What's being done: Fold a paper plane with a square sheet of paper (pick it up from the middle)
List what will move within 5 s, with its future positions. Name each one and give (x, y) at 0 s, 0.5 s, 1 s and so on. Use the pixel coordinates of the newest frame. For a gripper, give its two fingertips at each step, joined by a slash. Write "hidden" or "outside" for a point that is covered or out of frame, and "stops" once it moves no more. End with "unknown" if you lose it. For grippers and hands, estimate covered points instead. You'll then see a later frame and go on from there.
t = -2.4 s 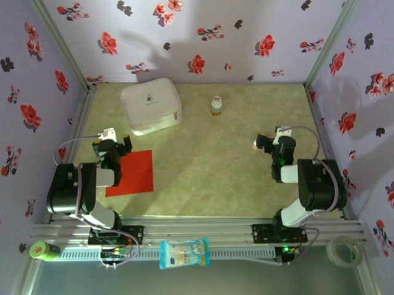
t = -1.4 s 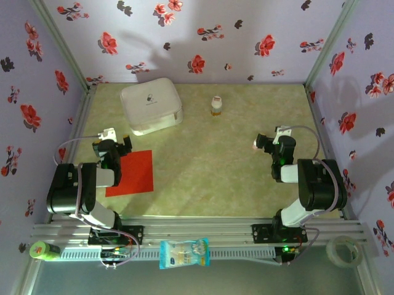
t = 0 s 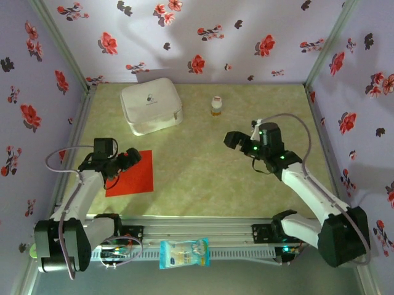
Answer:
red square sheet of paper: (130, 173) (134, 172) (137, 170) (165, 162) (176, 160) (177, 160) (181, 160) (191, 165) stops
robot's left gripper: (119, 169)/(137, 157) (125, 177)/(143, 165) (134, 179)/(152, 169) (163, 169)/(182, 161) (172, 163)/(191, 156) (139, 160)/(158, 150) (133, 155)/(153, 145) (129, 149)/(148, 139) (137, 147)/(154, 138) (167, 146)/(183, 143) (186, 160)/(202, 161)
robot's right gripper: (227, 138)/(242, 145) (211, 143)/(228, 150) (210, 142)/(226, 150) (213, 143)/(229, 152) (217, 144)/(233, 152) (189, 150)/(201, 156) (180, 155)/(193, 159) (194, 162)/(208, 167) (201, 149)/(215, 156) (223, 142)/(236, 151) (227, 153)/(240, 163)

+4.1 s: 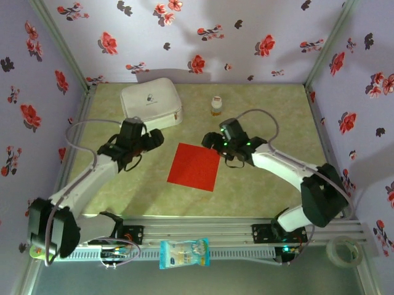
robot's left gripper: (142, 144)/(158, 136) (172, 150)/(187, 148) (187, 160)/(204, 161) (185, 163)/(202, 166) (184, 166)/(201, 169) (184, 167)/(201, 169) (184, 167)/(201, 169) (184, 164)/(201, 166) (184, 164)/(201, 166) (185, 164)/(202, 167) (187, 162)/(205, 164)
robot's right gripper: (206, 142)/(220, 150) (223, 144)/(236, 153) (227, 154)/(240, 163) (224, 152)/(240, 164) (224, 153)/(239, 165) stops

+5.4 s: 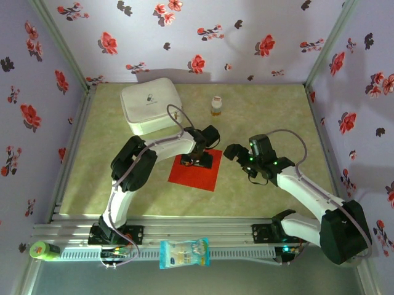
robot's left gripper: (188, 164)/(205, 166) (188, 164)/(204, 166) (190, 165)/(200, 166) (191, 164)/(197, 164) (197, 158)/(203, 157) (202, 163)/(206, 160) (193, 170)/(201, 167) (186, 167)/(197, 163) (181, 170)/(192, 167) stops
robot's right gripper: (227, 153)/(242, 165) (228, 155)/(243, 167) (230, 156)/(245, 168) (231, 157)/(247, 169) (231, 155)/(248, 167) (228, 153)/(244, 164) (217, 154)/(232, 163) (214, 155)/(229, 164) (211, 157)/(226, 166) stops

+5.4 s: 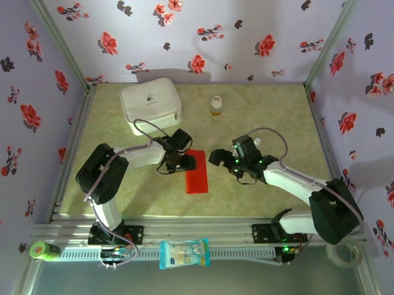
robot's left gripper: (180, 170)/(192, 168) (180, 170)/(193, 168) (180, 171)/(193, 169) (180, 171)/(193, 169) (180, 171)/(193, 169) (180, 171)/(193, 169) (180, 170)/(193, 169) (179, 160)/(190, 158) (193, 162)/(193, 162) (193, 170)/(193, 170) (189, 173)/(189, 173)
robot's right gripper: (211, 160)/(227, 168) (212, 160)/(228, 169) (212, 160)/(228, 169) (214, 162)/(226, 168) (215, 169)/(215, 169) (202, 167)/(202, 167) stops

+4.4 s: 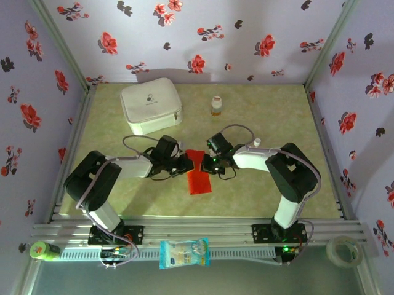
robot's left gripper: (194, 167)/(194, 167) (190, 173)/(190, 173) (192, 169)/(192, 169) (191, 178)/(191, 178) (191, 176)/(192, 176) (191, 185)/(191, 185) (193, 177)/(193, 177) (195, 187)/(195, 187) (191, 194)/(191, 194) (188, 189)/(188, 189) (190, 165)/(190, 165)

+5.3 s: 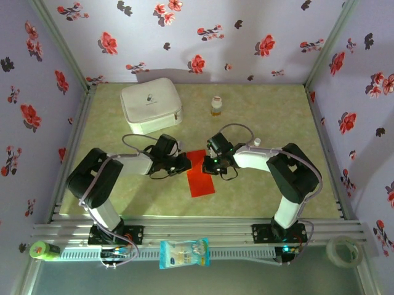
robot's left gripper: (191, 167)/(191, 167) (191, 168)/(191, 168) (190, 164)/(190, 164) (189, 162)/(190, 162) (188, 160)/(188, 159) (186, 157)/(186, 157) (182, 154)/(182, 153) (183, 148)/(184, 147) (196, 174)/(196, 174) (194, 189)/(195, 189) (191, 190)/(193, 190)

